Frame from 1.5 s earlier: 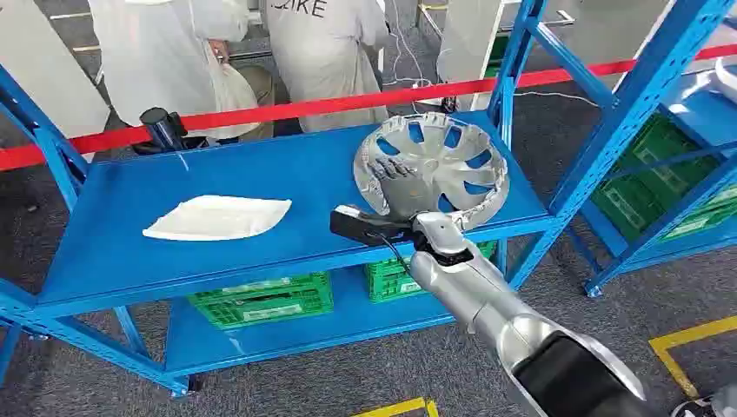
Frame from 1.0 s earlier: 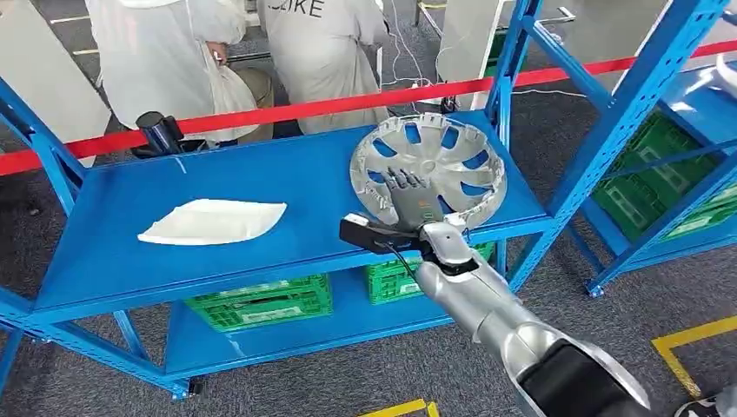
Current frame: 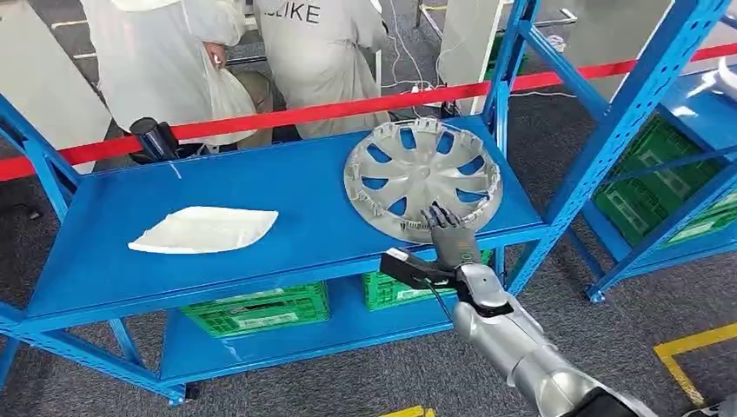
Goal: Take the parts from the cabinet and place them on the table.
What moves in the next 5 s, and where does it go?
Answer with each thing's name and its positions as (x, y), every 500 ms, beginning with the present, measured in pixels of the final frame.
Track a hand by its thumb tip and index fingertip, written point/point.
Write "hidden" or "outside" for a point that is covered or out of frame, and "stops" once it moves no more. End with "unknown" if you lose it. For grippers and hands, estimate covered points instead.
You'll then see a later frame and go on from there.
silver plastic hubcap: (423, 181) (426, 184) (429, 187) (433, 190) (427, 193) (418, 192) (425, 190) (427, 191) (428, 194) (432, 194) (440, 194)
right robot hand: (416, 251)/(421, 211) (426, 228)/(437, 186) (436, 205)/(453, 162) (446, 190)/(467, 146) (450, 194)/(470, 148) (427, 213)/(441, 169) (390, 231)/(399, 191) (389, 240)/(398, 202) (395, 245)/(407, 208) (398, 244)/(411, 211) (401, 242)/(418, 222)

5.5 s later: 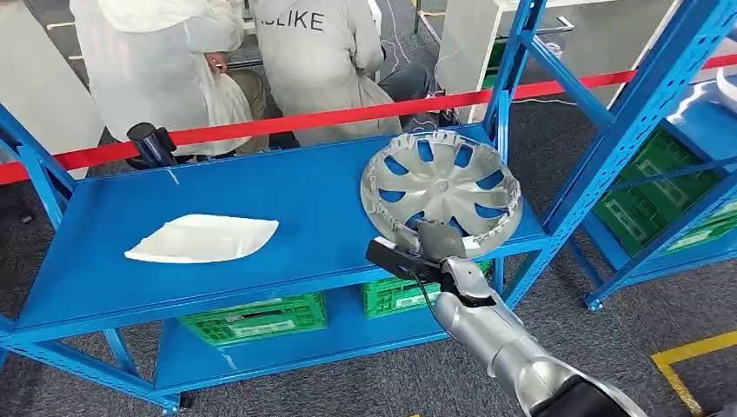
silver plastic hubcap: (441, 194) (397, 124) (331, 89) (264, 53) (249, 47) (248, 49) (245, 52) (241, 54) (238, 55) (234, 60) (238, 71)
right robot hand: (401, 242)/(418, 222) (370, 214)/(381, 184) (326, 219)/(334, 181) (282, 225)/(287, 178) (272, 228)/(276, 179) (270, 229)/(274, 181) (269, 231)/(272, 184) (269, 233)/(270, 187) (268, 233)/(268, 188) (266, 237)/(265, 192) (267, 244)/(267, 202)

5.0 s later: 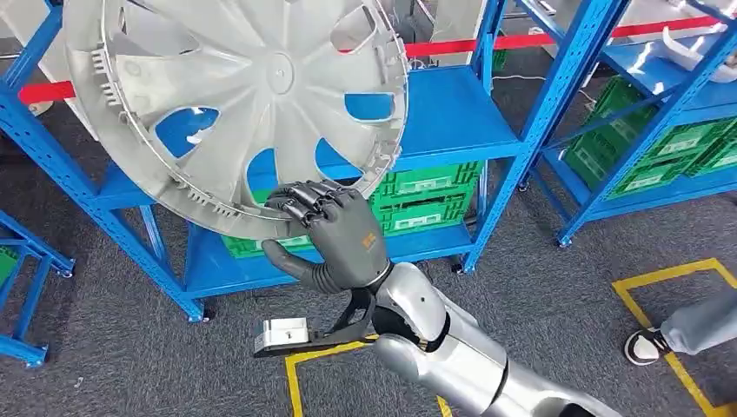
silver plastic hubcap: (238, 71) (235, 74) (236, 76) (256, 77) (248, 75) (248, 71) (244, 77) (245, 82) (245, 86) (251, 94) (248, 93)
right robot hand: (267, 244)/(267, 202) (265, 247)/(265, 204) (264, 249)/(266, 204) (273, 245)/(276, 202) (273, 247)/(276, 202) (271, 241)/(273, 197) (269, 244)/(273, 200) (271, 249)/(273, 204) (272, 253)/(273, 208) stops

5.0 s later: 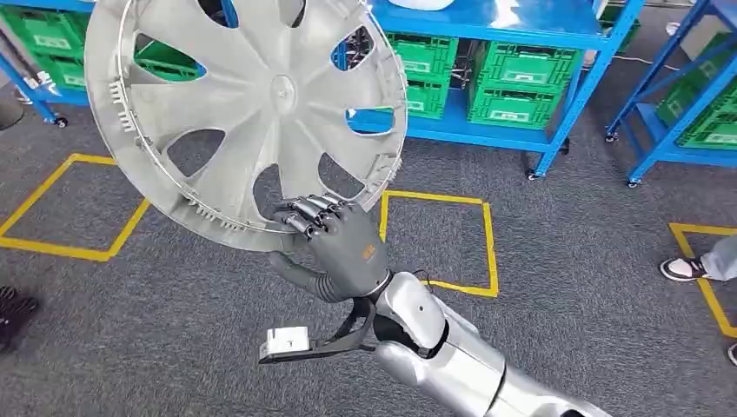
silver plastic hubcap: (248, 93) (247, 88) (254, 91) (264, 96) (255, 94) (253, 92) (255, 92) (256, 95) (264, 96) (271, 96) (275, 92)
right robot hand: (274, 257)/(274, 213) (273, 254)/(273, 211) (278, 253)/(278, 211) (284, 253)/(284, 212) (280, 255)/(281, 214) (278, 256)/(280, 214) (280, 258)/(281, 216) (282, 262)/(283, 219) (287, 261)/(288, 220) (290, 259)/(292, 219) (293, 255)/(294, 216)

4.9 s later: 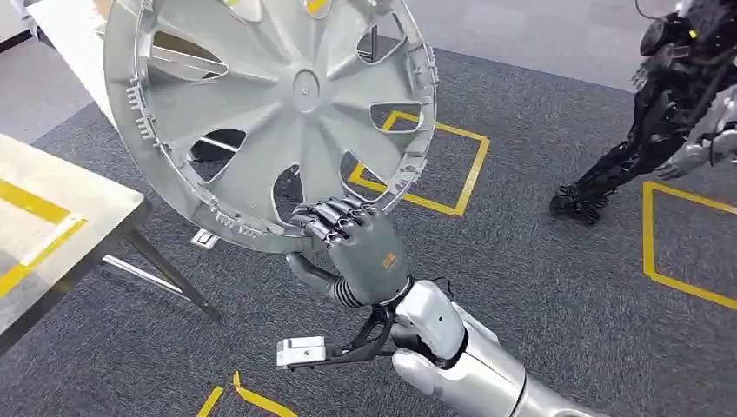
silver plastic hubcap: (271, 93) (280, 91) (276, 90) (273, 85) (271, 81) (271, 74) (271, 68) (270, 67) (271, 68) (273, 72) (258, 65)
right robot hand: (290, 257)/(290, 218) (296, 254)/(297, 214) (289, 255)/(292, 214) (291, 253)/(292, 212) (292, 251)/(292, 209) (291, 246)/(293, 205) (290, 242)/(292, 202) (289, 240)/(291, 200) (289, 240)/(290, 200) (289, 240)/(291, 200) (283, 237)/(283, 198)

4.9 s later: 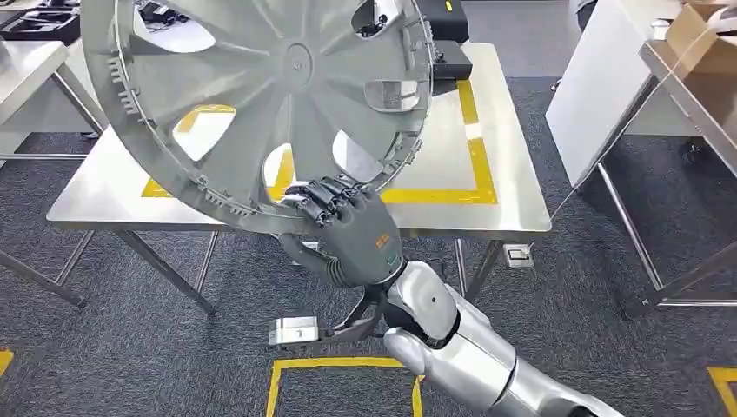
silver plastic hubcap: (258, 65) (261, 66) (302, 71) (337, 76) (368, 82) (399, 103) (429, 129) (452, 149) (450, 148) (451, 148) (432, 137)
right robot hand: (283, 237)/(283, 198) (284, 238)/(283, 198) (303, 215)/(305, 177) (324, 199)/(326, 164) (345, 190)/(348, 158) (367, 188)/(375, 154) (390, 188)/(403, 150) (408, 189)/(423, 143) (390, 190)/(397, 125) (379, 185)/(413, 98) (402, 189)/(439, 104)
human hand on the right: outside outside (454, 13)/(457, 18) (456, 13)/(460, 19) (461, 13)/(464, 19) (462, 13)/(465, 20) (462, 13)/(465, 20) (462, 13)/(465, 19) (464, 10)/(467, 16) outside (508, 55)/(512, 70)

